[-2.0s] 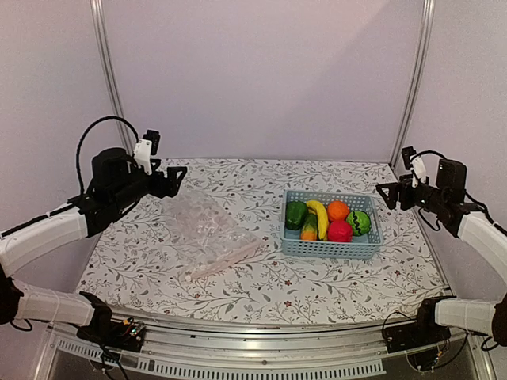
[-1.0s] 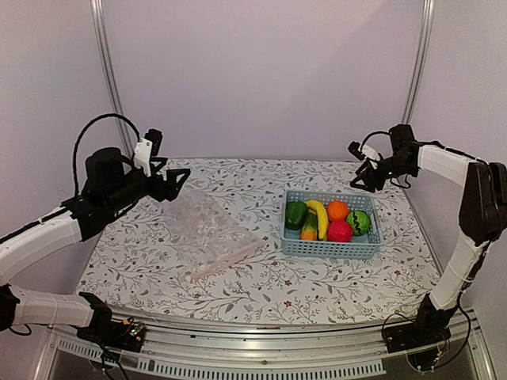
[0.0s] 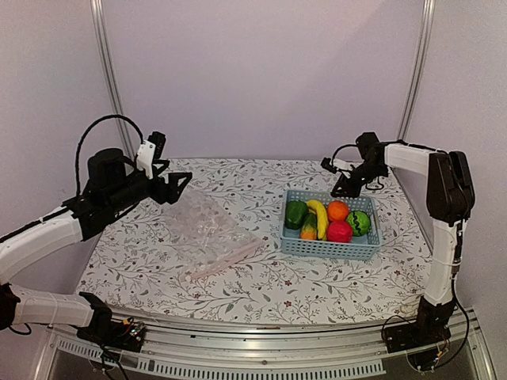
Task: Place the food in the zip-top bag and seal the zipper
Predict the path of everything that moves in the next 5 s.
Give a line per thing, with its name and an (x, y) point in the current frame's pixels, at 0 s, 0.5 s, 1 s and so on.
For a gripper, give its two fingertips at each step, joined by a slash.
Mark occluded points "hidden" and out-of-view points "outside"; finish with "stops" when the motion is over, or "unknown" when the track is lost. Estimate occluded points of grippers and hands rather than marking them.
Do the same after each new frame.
blue plastic basket: (330, 225) (358, 223) (369, 225) stops
clear zip-top bag: (208, 234) (208, 234) (208, 234) (208, 234) (208, 232) (219, 208) (256, 181) (260, 179) (263, 185) (265, 193) (265, 192)
red apple: (340, 232) (356, 234) stops
small green watermelon: (357, 223) (378, 235) (385, 243) stops
orange fruit: (337, 211) (371, 219) (385, 225) stops
yellow banana bunch: (319, 218) (352, 215) (366, 216) stops
green bell pepper: (295, 215) (339, 202) (360, 199) stops
green-orange papaya: (309, 226) (337, 216) (349, 213) stops
robot's left gripper: (170, 164)/(192, 176) (179, 173)/(201, 185) (211, 223)/(235, 245) (212, 251)/(228, 272) (207, 252)/(218, 267) (219, 222)/(219, 222) (252, 185)/(252, 185) (267, 184)/(267, 184) (259, 188)/(259, 188) (250, 185)/(272, 183) (253, 188)/(263, 188)
robot's right gripper: (334, 194)/(335, 192) (380, 198)/(380, 198) (396, 212)/(401, 211) (398, 197)/(407, 195) (394, 196)/(402, 194) (375, 178)/(382, 174) (298, 176)/(303, 167) (274, 171)/(283, 167) (287, 175)/(287, 175) (287, 184)/(287, 184) (285, 180)/(285, 180)

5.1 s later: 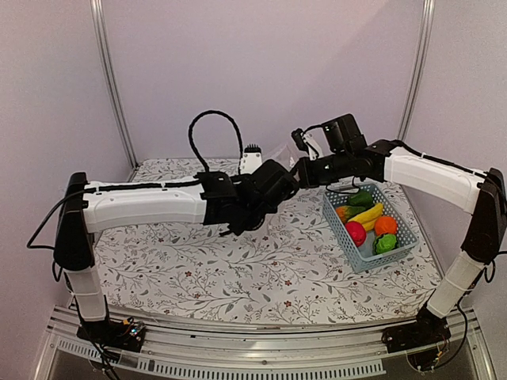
clear zip-top bag: (265, 192) (263, 187) (232, 182) (211, 183) (256, 214) (271, 212) (271, 213) (275, 218) (283, 206) (281, 199) (275, 198)
red apple: (354, 234) (354, 234) (354, 234) (354, 234) (354, 234) (354, 234) (354, 233) (355, 223) (340, 170) (317, 168) (295, 188)
robot's left gripper: (254, 188)/(254, 188) (240, 177)/(240, 177) (222, 177)/(222, 177) (202, 186)/(202, 186) (256, 215)/(256, 215) (263, 210)/(263, 210) (264, 211)/(264, 211) (269, 215)/(269, 215) (279, 202)/(279, 202) (292, 191)/(292, 191) (288, 182)/(288, 182)
robot's right gripper: (285, 181)/(285, 181) (293, 179)/(301, 178) (315, 167)/(322, 158) (364, 210)/(372, 201) (368, 225)/(377, 219) (359, 229)/(370, 225) (352, 233)/(364, 231) (358, 222)/(365, 220) (345, 172)/(346, 165) (316, 169)/(319, 163) (306, 182)/(316, 166)

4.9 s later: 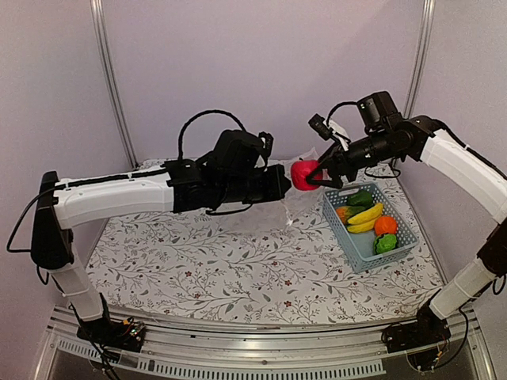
clear zip-top bag: (273, 199) (280, 196) (258, 182) (255, 194) (259, 200) (260, 203) (262, 204) (269, 198) (279, 193) (282, 195) (277, 199)
red apple: (307, 175) (266, 224) (249, 214) (242, 224) (242, 228) (241, 227) (241, 227) (251, 224) (266, 221) (272, 222) (264, 226)
small green watermelon: (385, 245) (385, 245) (385, 245) (385, 245) (385, 245) (384, 245) (384, 235) (373, 177) (338, 141) (303, 139) (294, 173)
robot's left gripper: (288, 184)/(288, 184) (278, 185)/(278, 185) (238, 171)/(238, 171) (231, 170)/(231, 170) (247, 189)/(247, 189) (251, 194)/(251, 194) (255, 194)/(255, 194) (260, 188)/(260, 188) (269, 182)/(269, 182) (273, 178)/(273, 178) (278, 181)/(278, 181)
robot's right gripper: (307, 180)/(317, 166) (322, 162)/(335, 148) (367, 187)/(380, 180) (380, 223)/(392, 212) (384, 246)/(398, 232) (381, 249)/(396, 237) (382, 242)/(394, 233) (374, 178)/(384, 169) (339, 144)/(343, 131) (301, 149)/(302, 134) (297, 178)/(308, 158)

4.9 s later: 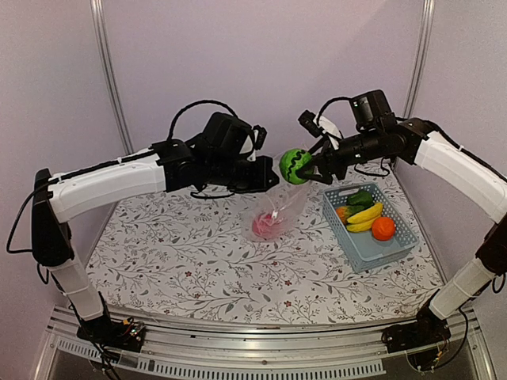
clear zip-top bag: (278, 201) (273, 193) (243, 190) (247, 202) (250, 203) (249, 197) (242, 211) (244, 214) (259, 210) (271, 212) (273, 216)
red apple: (265, 226) (260, 229) (215, 225) (228, 236) (236, 238) (239, 238) (218, 245) (217, 244) (235, 244) (246, 247) (251, 250)
small green watermelon: (297, 166) (280, 200) (230, 206) (241, 217) (249, 219) (252, 215) (233, 226) (231, 224) (250, 224) (261, 228) (265, 232)
orange fruit: (383, 228) (383, 228) (383, 228) (383, 228) (383, 228) (383, 229) (383, 227) (374, 182) (350, 146) (310, 153) (296, 176)
robot's left gripper: (277, 180)/(277, 180) (271, 184)/(271, 184) (229, 162)/(229, 162) (244, 191)/(244, 191) (249, 184)/(249, 184) (225, 176)/(225, 176) (234, 192)/(234, 192) (247, 195)/(247, 195) (258, 192)/(258, 192) (266, 194)/(266, 194) (271, 191)/(271, 191)
robot's right gripper: (298, 174)/(306, 158) (303, 165)/(315, 142) (354, 159)/(369, 145) (364, 207)/(380, 194) (376, 223)/(392, 210) (379, 233)/(396, 219) (379, 232)/(392, 221) (375, 198)/(387, 188) (354, 150)/(359, 138) (316, 162)/(316, 145) (299, 179)/(302, 159)

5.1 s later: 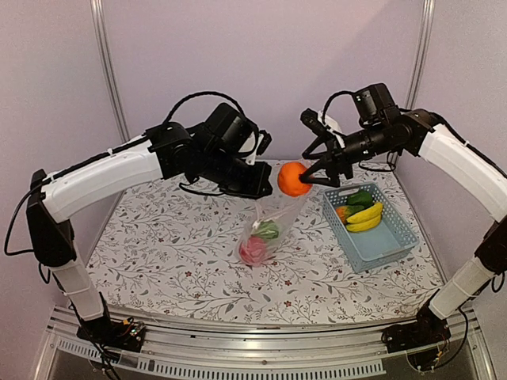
clear zip-top bag: (273, 217) (276, 214) (273, 217) (268, 220) (260, 213) (259, 210) (260, 208) stops
red apple: (252, 250) (250, 249) (250, 251) (250, 252) (242, 249) stops
small green watermelon: (265, 233) (261, 234) (262, 234) (263, 234) (261, 231) (256, 230) stops
orange fruit: (295, 179) (269, 238) (269, 240) (269, 242) (260, 240) stops
yellow banana bunch: (365, 217) (365, 217) (365, 217) (365, 217) (365, 217) (365, 217) (365, 217) (365, 218) (366, 218) (364, 198) (341, 145)
robot's left gripper: (271, 192)/(271, 192) (272, 193)/(272, 193) (270, 194)/(272, 194) (252, 198)/(254, 198) (245, 185)/(245, 185) (243, 186)/(243, 186) (244, 185)/(244, 185) (245, 187)/(245, 187) (247, 187)/(247, 187) (246, 186)/(246, 186) (250, 186)/(250, 186)
robot's right gripper: (301, 180)/(304, 158) (310, 209)/(304, 180) (299, 225)/(294, 210) (294, 210)/(294, 210) (295, 209)/(290, 191) (338, 208)/(336, 194) (360, 218)/(359, 203) (363, 222)/(361, 206) (366, 220)/(365, 212) (372, 198)/(372, 189) (352, 136)/(351, 127)

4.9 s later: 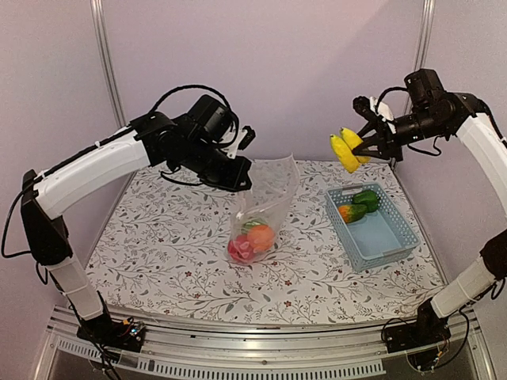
clear zip-top bag: (263, 209) (265, 211) (265, 211) (263, 212) (260, 214) (257, 217) stops
small green watermelon: (255, 231) (255, 232) (255, 233) (254, 234) (255, 235) (255, 237) (260, 241) (264, 245) stops
orange fruit: (261, 237) (261, 238) (263, 239) (262, 242) (260, 245) (260, 247) (257, 253) (255, 257) (254, 260) stops
yellow banana bunch: (349, 150) (312, 128) (285, 188) (269, 216) (263, 220) (257, 225) (257, 227) (256, 230) stops
robot's left gripper: (249, 187)/(249, 187) (252, 186)/(252, 186) (252, 186)/(252, 186) (251, 188)/(251, 188) (248, 178)/(248, 178) (248, 182)/(253, 182) (241, 196)/(247, 196) (235, 184)/(235, 184) (232, 188)/(232, 188) stops
robot's right gripper: (354, 152)/(354, 142) (328, 124)/(323, 117) (294, 151)/(292, 147) (296, 154)/(295, 144) (295, 187)/(291, 168) (280, 222)/(276, 202) (269, 215)/(269, 215) (264, 210)/(263, 208) (299, 186)/(297, 167) (357, 163)/(359, 151) (357, 199)/(359, 183)

